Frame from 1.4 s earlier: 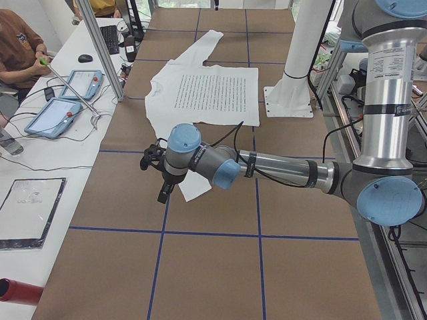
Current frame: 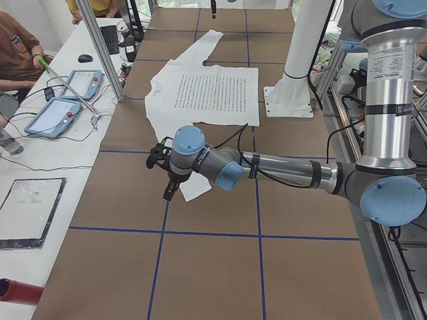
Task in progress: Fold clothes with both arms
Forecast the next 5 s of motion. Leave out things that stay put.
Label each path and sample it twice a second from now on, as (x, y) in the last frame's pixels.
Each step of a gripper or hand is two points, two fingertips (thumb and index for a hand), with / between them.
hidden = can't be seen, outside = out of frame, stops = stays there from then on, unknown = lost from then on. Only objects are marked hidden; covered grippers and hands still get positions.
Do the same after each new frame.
hand on the right: (36, 63)/(39, 69) (34, 67)/(37, 73) (32, 71)/(36, 77) (30, 75)/(34, 80) (29, 75)/(30, 81) (27, 75)/(27, 81) stops
robot's left gripper: (170, 196)/(180, 177) (172, 195)/(183, 175) (172, 192)/(183, 173) (172, 190)/(182, 170) (172, 190)/(182, 170) (171, 189)/(182, 170) (171, 188)/(181, 169) (171, 189)/(181, 169) (170, 189)/(180, 169) (169, 189)/(179, 170) (165, 188)/(175, 168)
robot's right gripper: (214, 19)/(214, 14) (208, 25)/(209, 20) (208, 29)/(210, 24) (210, 32)/(212, 27) (212, 34)/(212, 30) (211, 32)/(211, 31) (205, 29)/(205, 29) (190, 50)/(190, 50) (181, 82)/(181, 82) (183, 98)/(183, 98) (183, 102)/(184, 102)

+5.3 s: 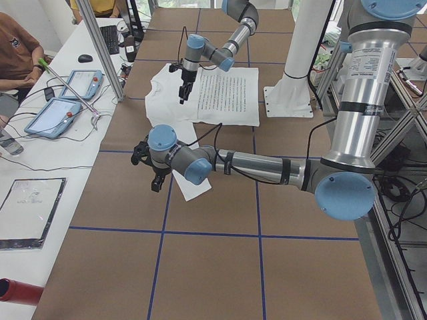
white long-sleeved shirt with printed text: (197, 105) (197, 105) (197, 105) (197, 105) (197, 104) (197, 104) (198, 102) (199, 100) (200, 98) (202, 95) (202, 94)
robot's left gripper: (160, 187)/(169, 169) (169, 192)/(175, 175) (182, 201)/(185, 185) (185, 204)/(187, 191) (187, 202)/(187, 198) (186, 190)/(186, 190) (182, 156)/(182, 156) (176, 109)/(176, 109) (185, 73)/(185, 73) (197, 55)/(197, 55) (207, 55)/(207, 55)
robot's right gripper: (182, 104)/(185, 102) (179, 95)/(185, 92) (178, 84)/(185, 81) (178, 82)/(184, 79) (178, 81)/(184, 78) (179, 79)/(185, 77) (184, 66)/(190, 63) (192, 55)/(197, 52) (201, 44)/(205, 40) (205, 36)/(207, 32) (205, 36)/(208, 31)

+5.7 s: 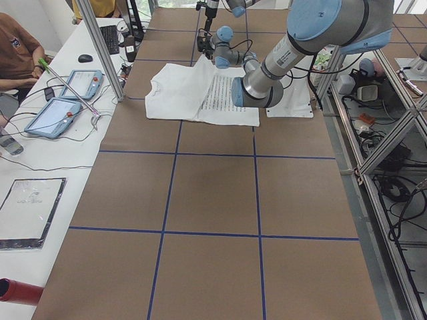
hand on the right: (31, 75)/(33, 81) (27, 75)/(27, 80) (22, 75)/(21, 80) (18, 75)/(17, 80) (17, 75)/(16, 80) (18, 75)/(17, 80) (20, 75)/(19, 80) stops
robot's left gripper: (204, 53)/(204, 53) (204, 50)/(203, 43) (208, 54)/(206, 40) (212, 64)/(212, 49) (209, 68)/(210, 53) (208, 69)/(209, 54) (208, 71)/(209, 56) (208, 72)/(209, 57) (208, 72)/(209, 57) (209, 74)/(209, 58) (221, 90)/(219, 76)
robot's right gripper: (206, 36)/(208, 31) (206, 37)/(208, 32) (211, 41)/(214, 38) (222, 52)/(229, 51) (238, 62)/(246, 59) (247, 68)/(255, 64) (252, 70)/(259, 66) (254, 71)/(261, 67) (256, 71)/(261, 68) (257, 69)/(257, 69) (257, 68)/(257, 68)

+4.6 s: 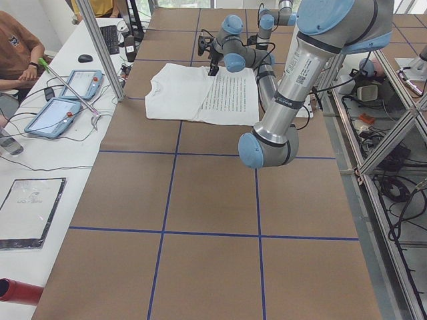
robot's left gripper: (209, 74)/(209, 59) (226, 94)/(223, 80) (250, 113)/(246, 101) (261, 121)/(256, 111) (261, 124)/(257, 116) (259, 125)/(257, 120) (258, 123)/(258, 123) (267, 112)/(267, 112) (273, 104)/(273, 104) (252, 94)/(252, 93) (217, 94)/(217, 94)
robot's right gripper: (257, 69)/(257, 69) (257, 68)/(257, 68) (257, 67)/(257, 67) (256, 66)/(256, 66) (256, 66)/(256, 66) (256, 66)/(256, 66) (255, 65)/(255, 65) (259, 65)/(259, 65) (263, 60)/(263, 60) (249, 52)/(249, 52) (224, 51)/(224, 51)

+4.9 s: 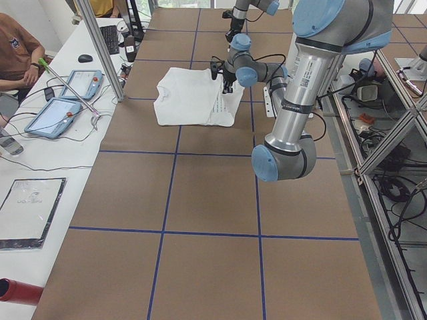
white long-sleeved shirt with printed text: (200, 94) (195, 94) (191, 95) (189, 95) (188, 96) (187, 96) (187, 96) (187, 96) (187, 96) (187, 96) (194, 94)
hand on the right: (25, 77)/(26, 84) (25, 77)/(26, 84) (25, 77)/(26, 84) (24, 77)/(25, 84) (24, 77)/(25, 84) (23, 77)/(25, 84) (24, 77)/(25, 83) (24, 76)/(25, 82) (26, 75)/(26, 81) (23, 70)/(24, 76) (21, 69)/(21, 74)
robot's left gripper: (226, 93)/(226, 93) (197, 103)/(197, 103) (182, 109)/(182, 109) (173, 116)/(173, 116) (168, 116)/(168, 115) (166, 118)/(166, 118) (165, 120)/(165, 119) (163, 119)/(163, 110) stops
robot's right gripper: (232, 49)/(232, 49) (208, 53)/(208, 53) (190, 54)/(190, 54) (176, 59)/(176, 59) (173, 61)/(173, 61) (172, 63)/(172, 63) (172, 63)/(173, 63) (176, 61)/(180, 60) (204, 64)/(210, 62) (211, 69)/(217, 67) (214, 69)/(215, 68)

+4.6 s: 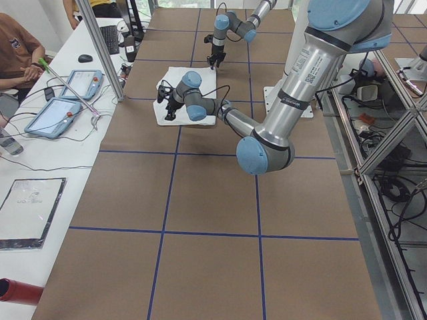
white long-sleeved shirt with printed text: (187, 96) (195, 93) (204, 90) (214, 87) (232, 83) (232, 83) (232, 83) (231, 83) (230, 83) (225, 85) (214, 90)
hand on the right: (22, 69)/(24, 75) (21, 69)/(20, 74) (20, 69)/(16, 73) (19, 69)/(13, 72) (19, 67)/(12, 69) (19, 68)/(13, 70) (19, 69)/(13, 71) (20, 68)/(15, 71) (21, 68)/(17, 70) stops
robot's left gripper: (166, 119)/(167, 110) (166, 119)/(167, 110) (165, 119)/(166, 109) (168, 111)/(169, 101) (183, 109)/(184, 96) (209, 108)/(207, 93) (233, 111)/(228, 98) (232, 113)/(228, 102) (228, 112)/(227, 108) (207, 109)/(207, 109) (171, 107)/(171, 107)
robot's right gripper: (212, 69)/(218, 67) (214, 69)/(215, 68) (219, 66)/(219, 66) (256, 63)/(256, 63) (278, 63)/(280, 60) (247, 61)/(254, 55) (215, 55)/(224, 51) (212, 53)/(221, 50) stops

